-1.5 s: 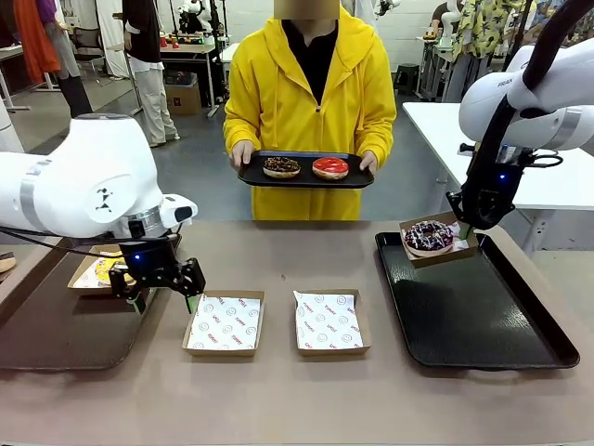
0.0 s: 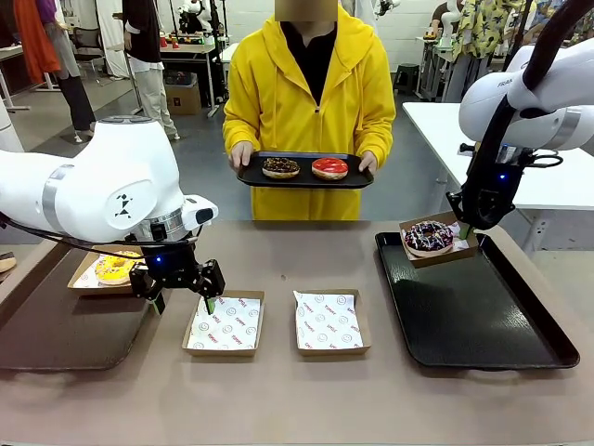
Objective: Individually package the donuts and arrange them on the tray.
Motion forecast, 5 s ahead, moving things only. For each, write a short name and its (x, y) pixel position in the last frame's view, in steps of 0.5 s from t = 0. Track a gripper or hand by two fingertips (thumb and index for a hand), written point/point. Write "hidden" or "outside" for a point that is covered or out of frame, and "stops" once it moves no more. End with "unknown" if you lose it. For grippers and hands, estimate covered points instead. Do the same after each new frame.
dark donut with white sprinkles: (429, 238) (423, 246) (418, 255) (416, 256) (414, 253) stops
chocolate donut with colorful sprinkles: (280, 167) (280, 168) (280, 168) (280, 168) (282, 167) (287, 167) (294, 166) (295, 166) (292, 165) (292, 166) (287, 164)
red glazed donut: (329, 168) (329, 168) (329, 168) (329, 168) (330, 167) (335, 167) (342, 167) (343, 167) (340, 166) (340, 166) (334, 165)
paper-lined cardboard box: (438, 240) (432, 248) (425, 256) (423, 257) stops
paper-lined cardboard box: (225, 323) (225, 323) (225, 323) (225, 323) (225, 323) (225, 323) (225, 323) (222, 323) (221, 319) (227, 292) (239, 237)
small black serving tray: (305, 169) (305, 170) (305, 170) (305, 170) (307, 169) (311, 168) (319, 168) (319, 168) (316, 167) (316, 167) (311, 166)
hand on the left: (245, 164)/(238, 171) (245, 165)/(238, 171) (245, 165)/(238, 172) (246, 165)/(238, 172) (248, 165)/(240, 171) (253, 163)/(245, 169) (262, 163)/(253, 169) (262, 162)/(254, 169) (258, 161)/(250, 168) (258, 161)/(250, 169) (259, 146)/(247, 162)
hand on the right: (360, 169)/(369, 176) (360, 170)/(369, 176) (359, 170)/(369, 176) (359, 170)/(368, 177) (361, 169)/(370, 176) (366, 168)/(375, 175) (373, 169)/(382, 175) (373, 169)/(382, 175) (370, 168)/(379, 175) (370, 168)/(380, 175) (366, 168)/(374, 174)
robot's left gripper: (210, 312)/(164, 313) (206, 315)/(160, 317) (208, 326)/(162, 327) (213, 330)/(167, 331) (213, 320)/(169, 319) (213, 320)/(168, 319) (198, 324)/(187, 324) (199, 324)/(187, 323) (194, 323)/(194, 323) (198, 291)/(198, 291) (208, 234)/(208, 234)
robot's right gripper: (465, 237)/(465, 237) (459, 249)/(458, 249) (451, 254)/(451, 254) (449, 255)/(449, 254) (448, 252)/(447, 252) (447, 253)/(447, 253) (459, 253)/(436, 250) (466, 251)/(431, 247) (468, 251)/(431, 245) (474, 226)/(443, 206) (572, 226)/(566, 184)

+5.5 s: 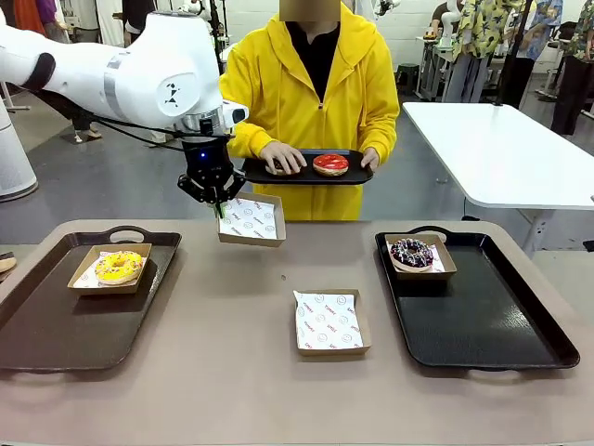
chocolate donut with colorful sprinkles: (283, 164) (284, 158) (272, 187) (257, 211) (258, 220) (258, 220) (258, 220) (233, 226) (197, 242) (155, 264) (140, 270)
red glazed donut: (330, 164) (334, 168) (337, 169) (337, 169) (331, 170) (316, 174) (313, 176) (319, 174) (325, 172) stops
paper-lined cardboard box: (251, 220) (253, 217) (253, 216) (253, 217) (253, 218) (253, 218) (253, 218) (227, 222) (190, 237) (146, 259) (129, 265)
small black serving tray: (306, 166) (310, 169) (312, 170) (312, 171) (306, 172) (291, 174) (289, 177) (294, 175) (301, 173) stops
hand on the left: (304, 164)/(298, 172) (283, 157)/(300, 163) (256, 188)/(283, 197) (237, 211)/(263, 222) (264, 160)/(259, 172) (236, 164)/(229, 172) (233, 166)/(226, 175) (234, 167)/(228, 175) (238, 167)/(232, 174) (243, 166)/(236, 172) (244, 164)/(237, 171)
hand on the right: (362, 166)/(370, 173) (364, 170)/(372, 175) (366, 171)/(374, 177) (365, 170)/(374, 177) (360, 171)/(369, 177) (347, 176)/(355, 182) (343, 177)/(353, 184) (350, 175)/(359, 181) (356, 172)/(364, 179) stops
robot's left gripper: (220, 216)/(220, 216) (225, 211)/(225, 211) (225, 211)/(224, 211) (224, 211)/(224, 211) (225, 211)/(224, 211) (225, 211)/(224, 211) (225, 211)/(224, 211) (218, 211)/(218, 211) (161, 221)/(160, 221) (110, 252)/(109, 252) (95, 259)/(95, 259)
robot's right gripper: (588, 245)/(592, 202) (575, 249)/(582, 207) (578, 249)/(585, 208) (578, 249)/(585, 208) (578, 249)/(585, 208) (578, 249)/(585, 208) (578, 249)/(585, 208) (563, 232)/(564, 192) (498, 216)/(477, 186) (437, 231)/(406, 213) (432, 236)/(400, 220)

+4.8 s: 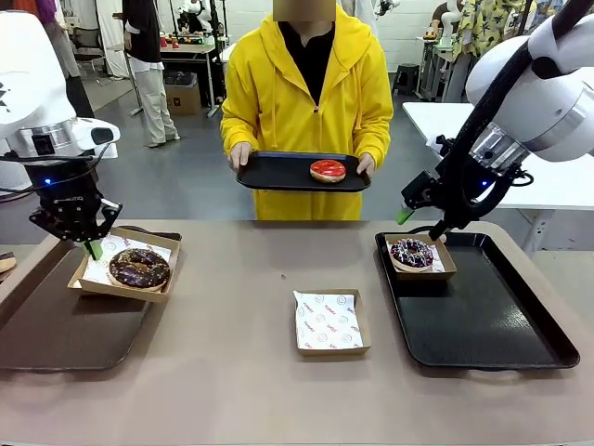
chocolate donut with colorful sprinkles: (139, 269) (140, 270) (134, 276) (104, 302) (89, 314) (84, 316) (84, 316) (85, 318) (87, 320) (87, 325) (86, 331)
paper-lined cardboard box: (129, 265) (130, 266) (124, 271) (95, 295) (81, 305) (75, 308) (76, 308) (77, 309) (79, 311) (79, 317) (79, 323)
robot's left gripper: (95, 257)/(95, 257) (97, 258)/(96, 258) (96, 259)/(95, 259) (66, 281)/(66, 281) (49, 298)/(48, 298) (44, 299)/(44, 299) (44, 299)/(44, 299) (47, 300)/(47, 300) (49, 304)/(49, 304) (47, 306)/(47, 306) (60, 313)/(38, 311)
robot's right gripper: (431, 237)/(399, 222) (432, 235)/(400, 219) (430, 238)/(397, 225) (401, 262)/(362, 258) (391, 289)/(349, 289) (383, 306)/(339, 307) (384, 305)/(339, 306) (386, 311)/(341, 311) (386, 322)/(340, 321) (383, 322)/(337, 321) (374, 324)/(344, 323)

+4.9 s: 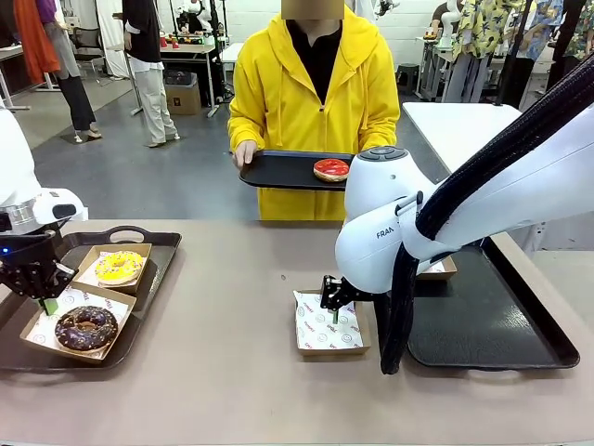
red glazed donut: (331, 170) (332, 169) (332, 169) (331, 169) (330, 168) (329, 167) hidden hidden hidden (305, 212) (303, 217)
paper-lined cardboard box: (331, 322) (331, 322) (328, 322) (326, 300) (323, 273) (319, 246) (309, 224) (305, 216) stops
hand on the left: (248, 163)/(240, 170) (248, 162)/(240, 169) (248, 162)/(240, 169) (251, 155)/(242, 165) (254, 147)/(244, 159) (265, 144)/(256, 157) (302, 160)/(309, 165) (317, 179)/(322, 184) (317, 201)/(311, 209) (295, 200)/(281, 214) (239, 165)/(224, 188)
robot's left gripper: (52, 312)/(46, 312) (59, 313)/(41, 311) (69, 309)/(29, 306) (72, 306)/(23, 303) (67, 273)/(21, 285) outside outside outside stops
robot's right gripper: (380, 322)/(339, 321) (371, 323)/(344, 322) (359, 324)/(356, 324) (357, 324)/(357, 324) (359, 303)/(359, 303) (350, 234)/(350, 234) (337, 214)/(336, 214) stops

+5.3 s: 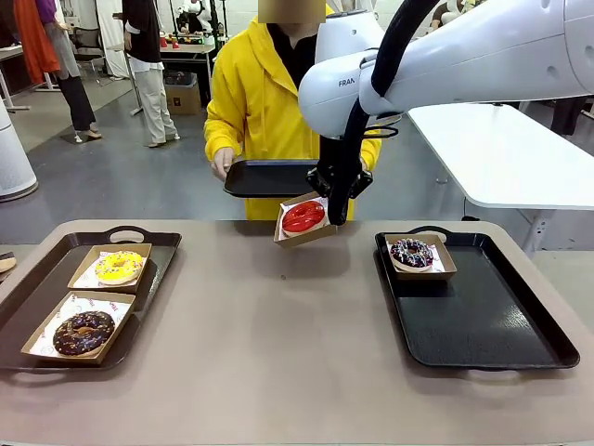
red glazed donut: (303, 218) (317, 204) (399, 231) (455, 275) (457, 275) (458, 276) (457, 279) (455, 285) (452, 295) (450, 303) (450, 303)
paper-lined cardboard box: (306, 218) (319, 206) (407, 233) (465, 275) (468, 275) (468, 276) (467, 277) (465, 284) (461, 294) (459, 302) (459, 302)
small black serving tray: (291, 177) (275, 177) (277, 176) (298, 177) (342, 163) (373, 150) (396, 137) (428, 138) (466, 148) (499, 158) (510, 166)
hand on the left: (227, 169)/(225, 180) (216, 171)/(209, 177) (214, 170)/(207, 177) (232, 177)/(228, 187) (292, 169)/(290, 179) (344, 162)/(340, 170) (390, 154)/(383, 160) (433, 154)/(428, 161) (473, 160)/(474, 168) (506, 164)/(510, 174) outside
hand on the right: (355, 170)/(361, 177) outside (335, 173)/(344, 179) (348, 167)/(357, 173) (373, 147)/(380, 148) (385, 132)/(392, 131) (388, 121)/(398, 119) (407, 122)/(419, 119) (438, 132)/(449, 126) (465, 142)/(477, 133) (475, 151)/(488, 141)
robot's right gripper: (339, 213)/(338, 213) (355, 201)/(355, 201) (449, 233)/(448, 233) (500, 271)/(499, 271) (500, 272)/(499, 271) (504, 270)/(503, 270) (502, 271)/(501, 271) (495, 288)/(494, 288) (492, 295)/(491, 295) (488, 297)/(488, 297) (499, 297)/(478, 296)

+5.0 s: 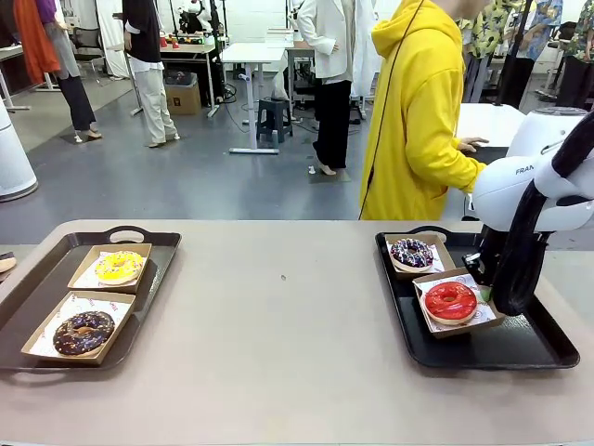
robot's right gripper: (499, 297)/(478, 296) (504, 296)/(473, 295) (512, 294)/(468, 293) (538, 281)/(490, 276) (588, 256)/(565, 229) outside outside outside stops

